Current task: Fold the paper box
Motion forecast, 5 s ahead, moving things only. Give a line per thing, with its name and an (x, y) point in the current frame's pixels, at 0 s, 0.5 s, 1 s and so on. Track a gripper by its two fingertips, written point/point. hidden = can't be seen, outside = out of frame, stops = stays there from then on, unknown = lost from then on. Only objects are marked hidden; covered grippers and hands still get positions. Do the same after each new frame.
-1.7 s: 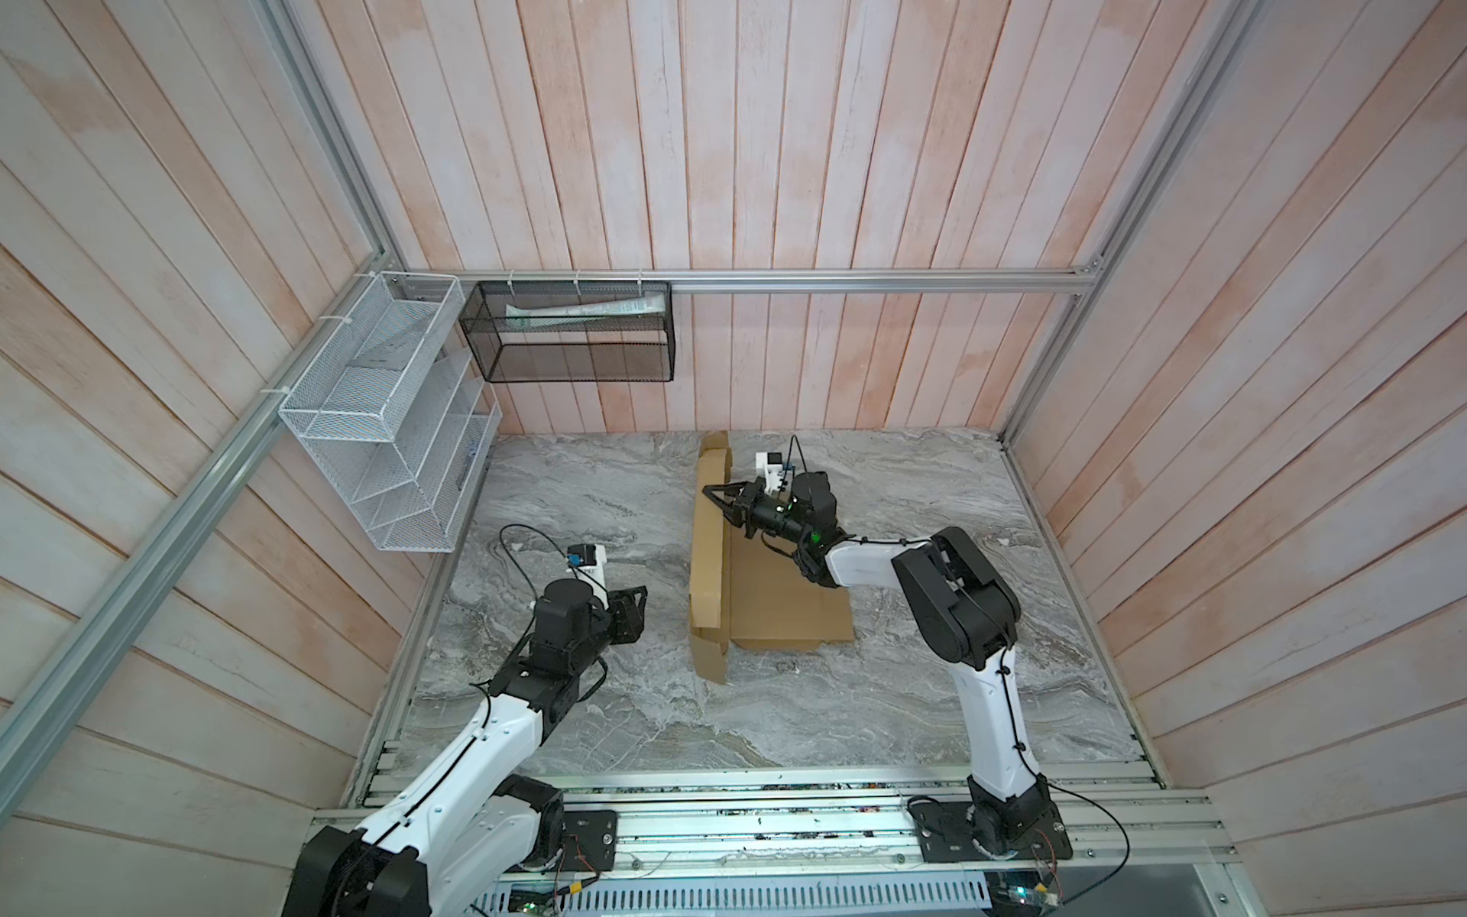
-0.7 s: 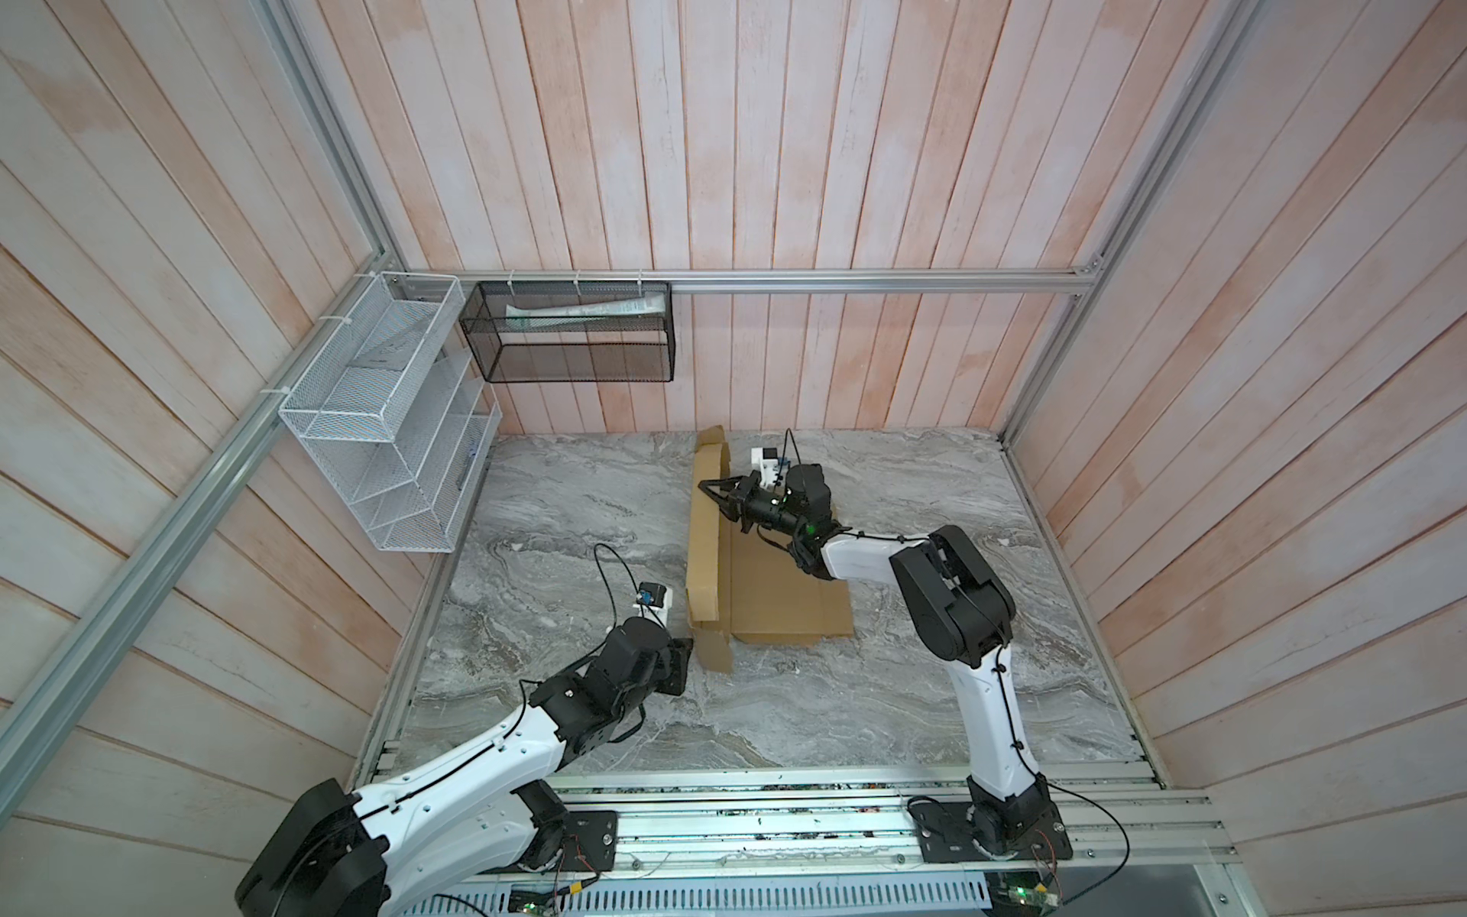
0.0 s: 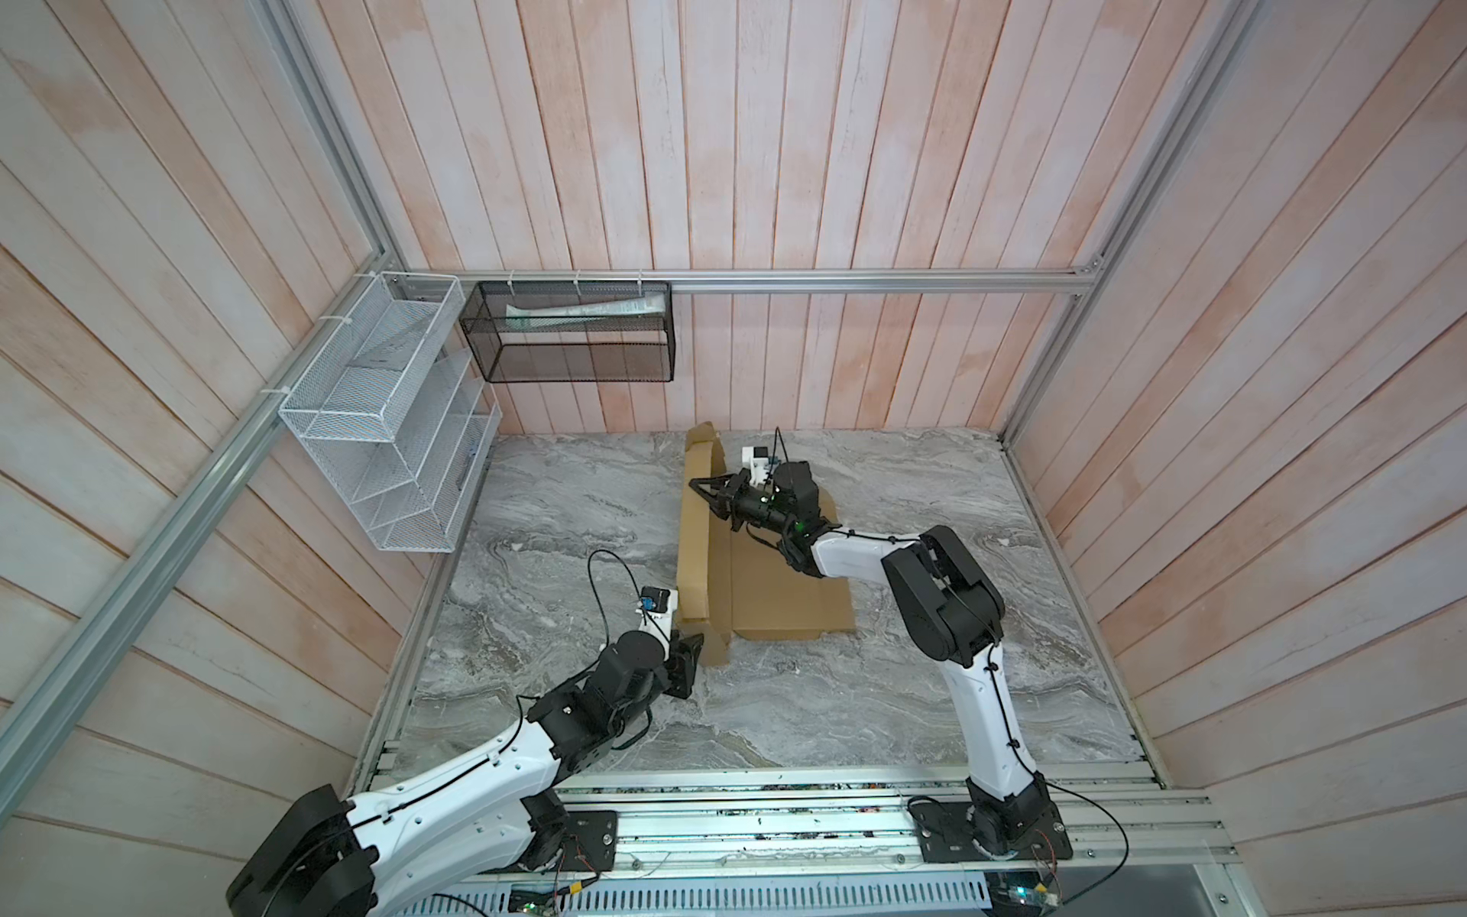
brown cardboard box: (747, 557) (742, 557) (738, 557) (738, 559) (738, 563) (742, 567) (749, 577) stops
robot's left gripper: (680, 633)/(702, 638) (677, 633)/(698, 637) (673, 621)/(696, 624) (673, 613)/(698, 613) (661, 608)/(687, 606) (659, 606)/(686, 603) (655, 606)/(683, 603) (648, 603)/(677, 599) (648, 591)/(677, 588) (648, 590)/(670, 587) (649, 573)/(669, 571)
robot's right gripper: (688, 484)/(689, 484) (678, 486)/(678, 487) (678, 490)/(678, 491) (679, 488)/(680, 489) (678, 489)/(678, 489) (685, 488)/(685, 489) (702, 493)/(703, 493) (714, 500)/(714, 501) stops

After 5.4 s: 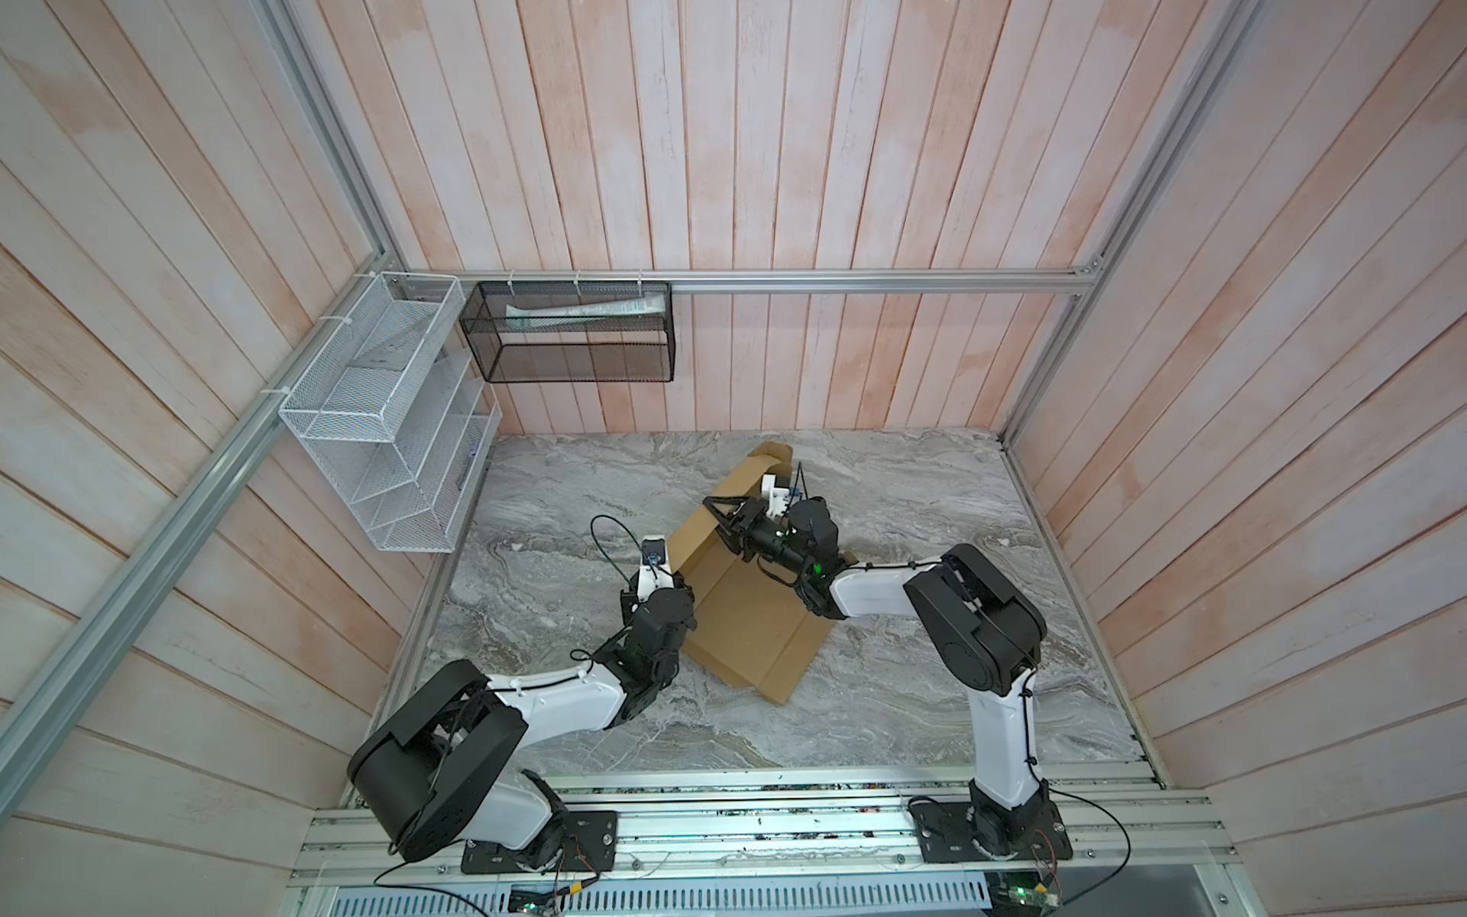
brown cardboard box: (752, 585) (750, 585) (754, 592) (767, 608) (777, 621) (786, 613) stops
robot's left gripper: (648, 563)/(668, 562) (641, 556)/(660, 555) (643, 553)/(661, 554) (659, 557)/(676, 561) (675, 557)/(691, 562) (686, 548)/(702, 554) (682, 548)/(698, 553) (678, 549)/(698, 553) (676, 553)/(700, 558) (673, 566)/(697, 568) (669, 566)/(681, 566)
robot's right gripper: (703, 501)/(705, 513) (718, 504)/(723, 521) (742, 522)/(753, 537) (747, 488)/(764, 493) (719, 515)/(736, 516) stops

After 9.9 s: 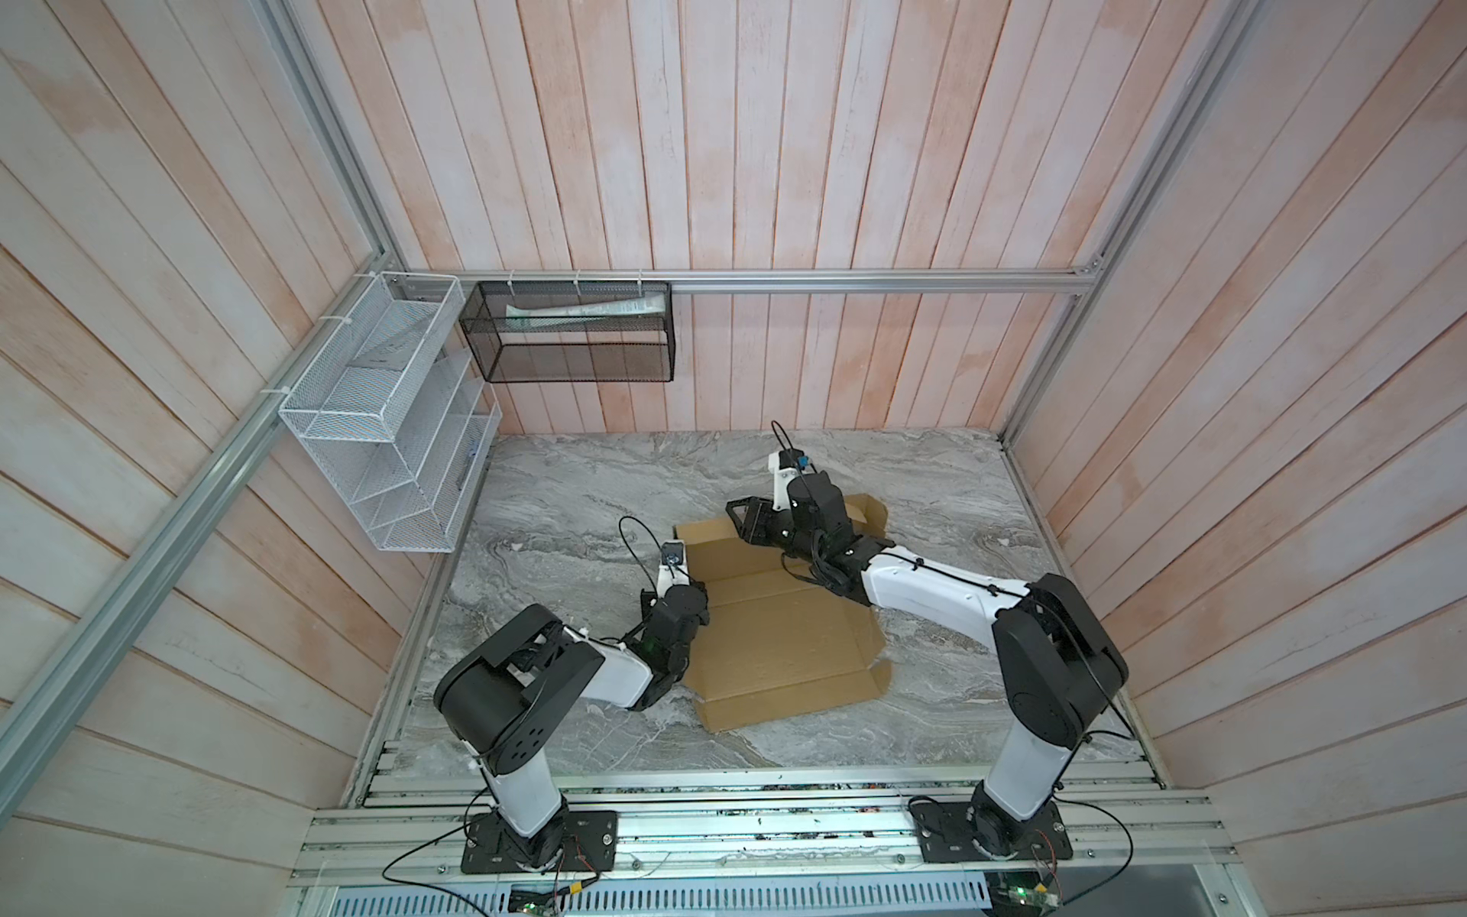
robot's right gripper: (728, 506)/(745, 509) (725, 505)/(752, 506) (768, 501)/(804, 501) (810, 498)/(848, 500) (819, 514)/(855, 517) (807, 519)/(842, 522) (795, 520)/(827, 523) (787, 520)/(819, 523) (810, 547)/(846, 549) (804, 581)/(841, 582) (800, 588)/(837, 588)

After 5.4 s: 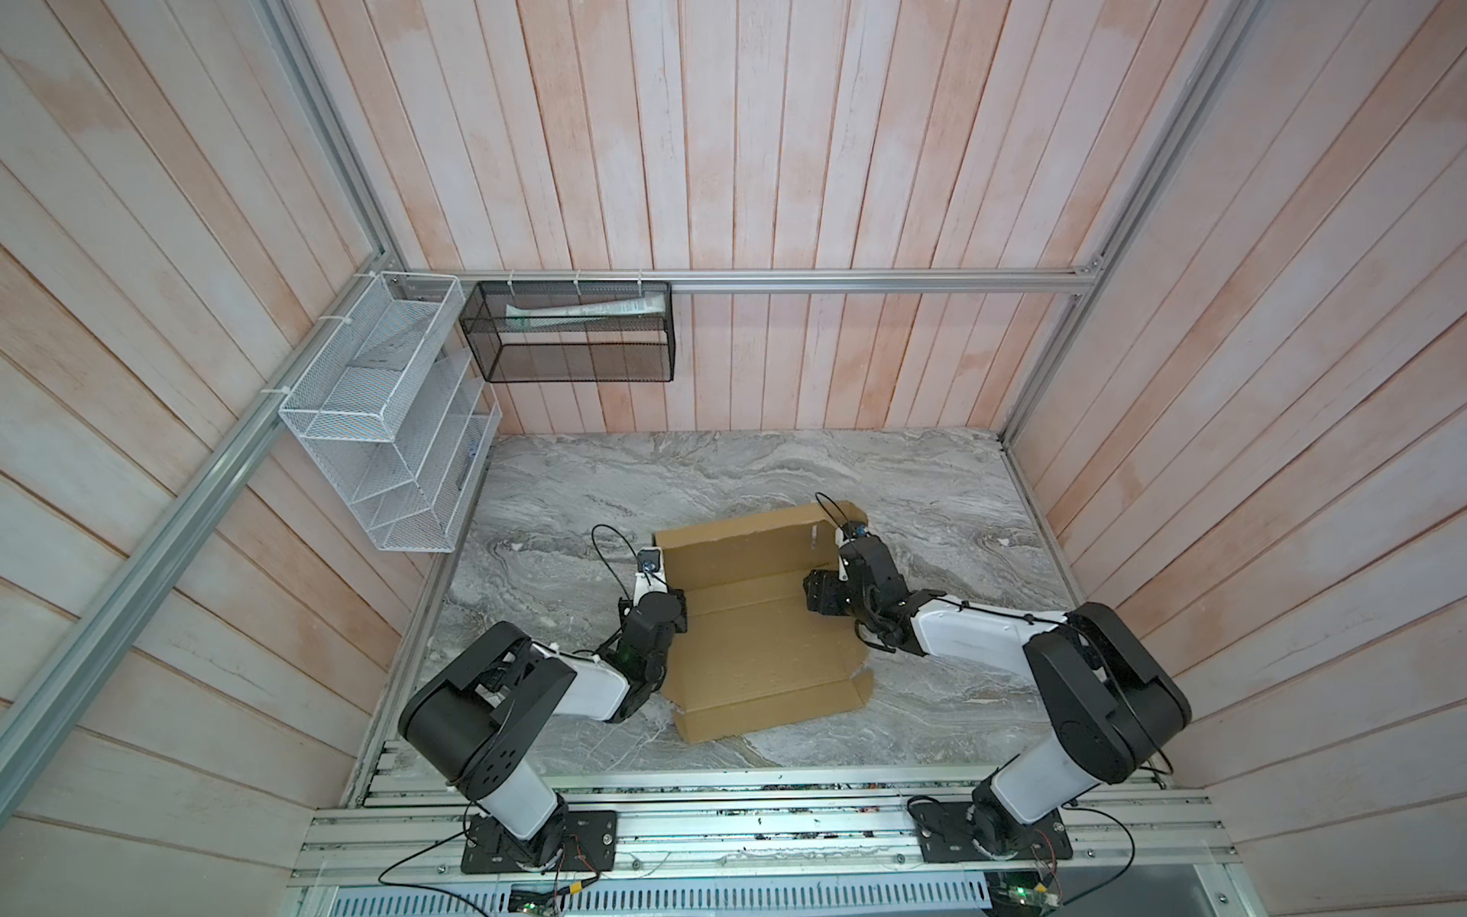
robot's right gripper: (806, 582)/(842, 584) (808, 584)/(844, 586) (809, 581)/(844, 583) (813, 573)/(848, 577) (813, 577)/(846, 582) (802, 568)/(834, 572) (790, 570)/(820, 570) (779, 566)/(811, 564) stops

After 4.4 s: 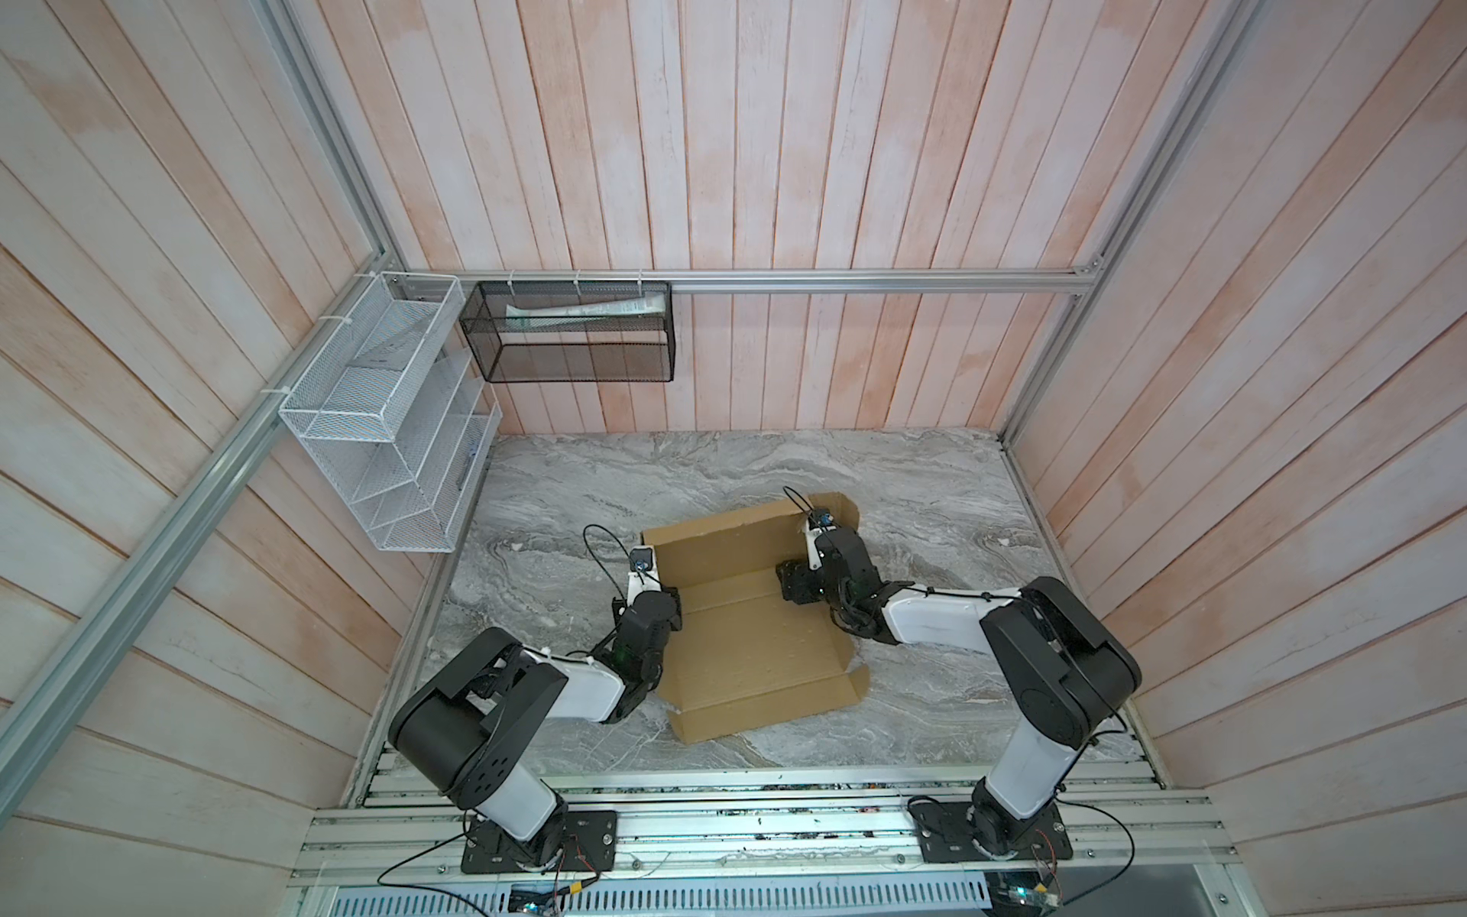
robot's right gripper: (776, 569)/(811, 563) (772, 568)/(807, 559) (777, 572)/(812, 562) (796, 595)/(833, 586) (824, 601)/(831, 600) (837, 625)/(840, 625) (835, 616)/(840, 616) (864, 559)/(884, 560) (843, 540)/(865, 539) (831, 545)/(847, 544) (835, 545)/(836, 545)

